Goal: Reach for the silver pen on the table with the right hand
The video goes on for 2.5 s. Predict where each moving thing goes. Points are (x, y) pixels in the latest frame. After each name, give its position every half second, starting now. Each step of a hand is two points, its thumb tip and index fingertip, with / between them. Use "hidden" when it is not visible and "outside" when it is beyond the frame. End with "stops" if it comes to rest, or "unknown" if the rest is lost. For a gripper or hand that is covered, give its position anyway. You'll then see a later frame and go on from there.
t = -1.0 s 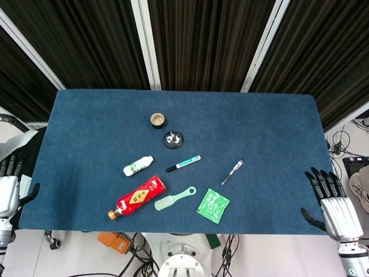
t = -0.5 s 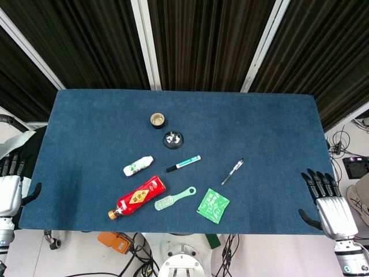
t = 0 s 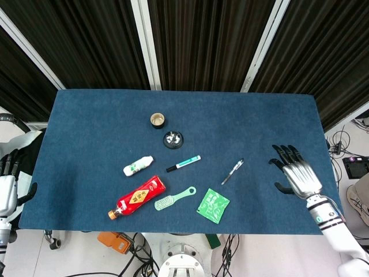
silver pen: (232, 171) (232, 171) (232, 171) (232, 171) (232, 170) (225, 163)
right robot hand: (276, 184)/(269, 163) (243, 172)/(233, 155) (240, 176)/(234, 163) (236, 174)/(231, 165) (234, 172)/(231, 166) (227, 166)/(225, 159)

